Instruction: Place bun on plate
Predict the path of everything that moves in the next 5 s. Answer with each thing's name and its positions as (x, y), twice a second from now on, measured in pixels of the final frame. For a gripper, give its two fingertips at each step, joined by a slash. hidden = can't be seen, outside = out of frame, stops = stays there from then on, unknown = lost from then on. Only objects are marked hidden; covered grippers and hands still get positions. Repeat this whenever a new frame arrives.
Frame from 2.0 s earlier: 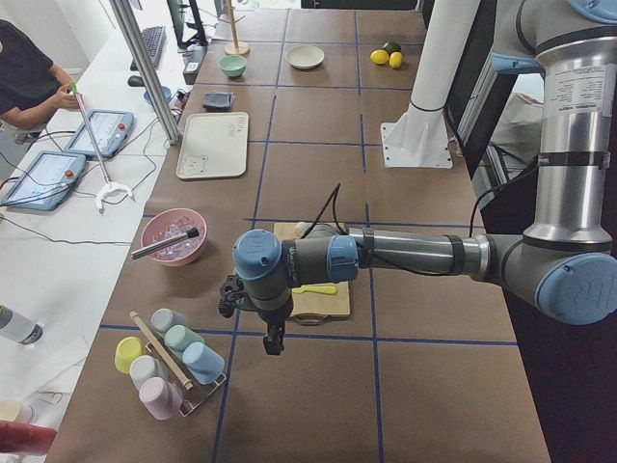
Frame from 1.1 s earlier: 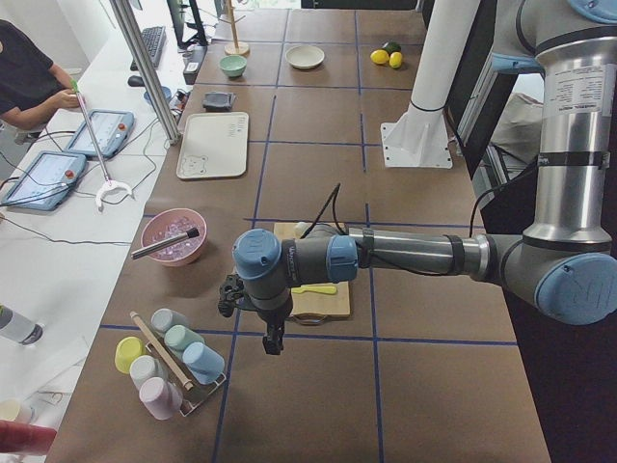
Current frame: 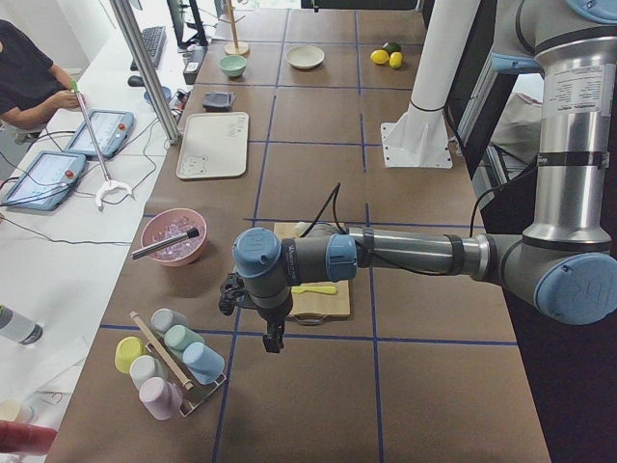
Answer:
cream round plate: (305, 57) (305, 57) (305, 57) (305, 57) (305, 57) (303, 58) (299, 60) (295, 63) (293, 94) (294, 120) (300, 134)
robot's left gripper: (279, 345)/(286, 310) (277, 340)/(285, 305) (279, 336)/(287, 302) (279, 329)/(288, 296) (280, 324)/(289, 290) (280, 323)/(289, 290) (282, 324)/(290, 291) (283, 322)/(291, 289) (283, 320)/(291, 286) stops
robot's right gripper: (313, 12)/(311, 4) (313, 15)/(311, 8) (306, 28)/(305, 21) (301, 41)/(303, 35) (302, 50)/(304, 43) (302, 52)/(304, 46) (301, 52)/(301, 51) (293, 54)/(293, 54) (289, 81)/(289, 80) (298, 114)/(299, 114) (303, 122)/(303, 122)

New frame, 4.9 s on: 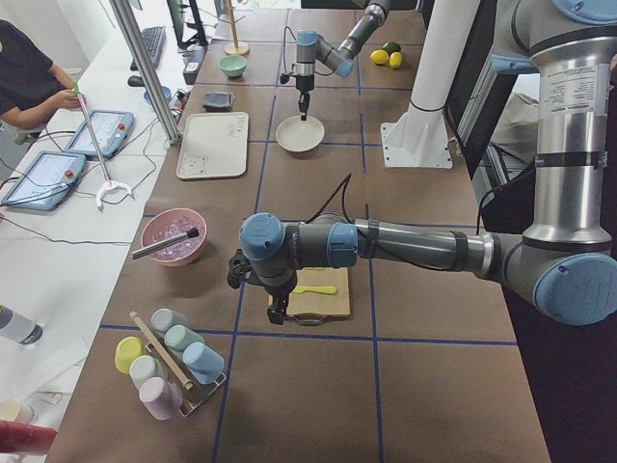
small white bun: hidden hidden hidden hidden (305, 231) (305, 231) (305, 231) (305, 231) (305, 231) (304, 220) (303, 186)
robot's left gripper: (284, 317)/(293, 284) (284, 316)/(293, 283) (286, 317)/(296, 284) (281, 280)/(295, 253) (285, 249)/(300, 230) (294, 235)/(308, 216) (299, 240)/(312, 222) (299, 240)/(312, 224) (300, 240)/(311, 226) (302, 237)/(309, 229) (301, 218)/(303, 214)
robot's right gripper: (303, 122)/(303, 122) (302, 123)/(303, 121) (284, 87)/(290, 84) (276, 46)/(282, 45) stops

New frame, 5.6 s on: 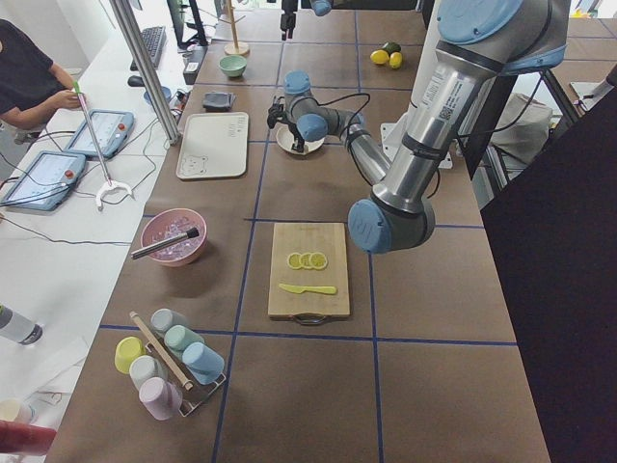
robot's left gripper: (301, 152)/(302, 148) (304, 131)/(305, 128) (304, 140)/(305, 137) (305, 144)/(305, 140) (301, 142)/(303, 129) (292, 138)/(295, 122) (267, 177)/(277, 159) (248, 250)/(263, 224) (245, 323)/(258, 290) (262, 329)/(273, 294) (265, 330)/(275, 295)
robot's right gripper: (282, 42)/(287, 40) (284, 39)/(288, 36) (284, 39)/(289, 36) (284, 39)/(288, 36) (284, 39)/(288, 37) (282, 33)/(286, 31) (284, 18)/(285, 13) outside outside stops

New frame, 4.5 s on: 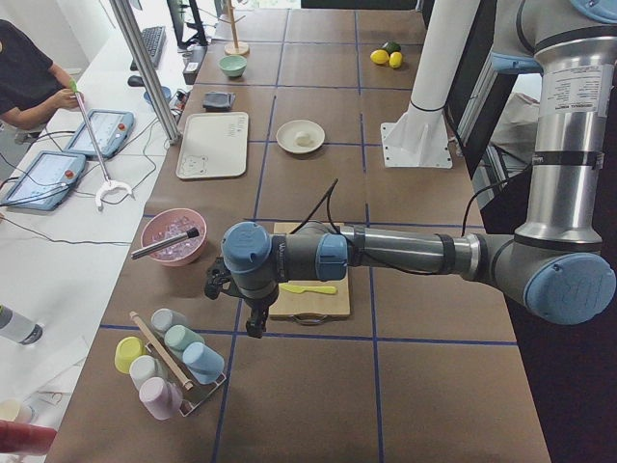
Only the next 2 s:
robot's left gripper: (262, 329)/(272, 294) (265, 329)/(275, 295) (271, 335)/(281, 300) stops

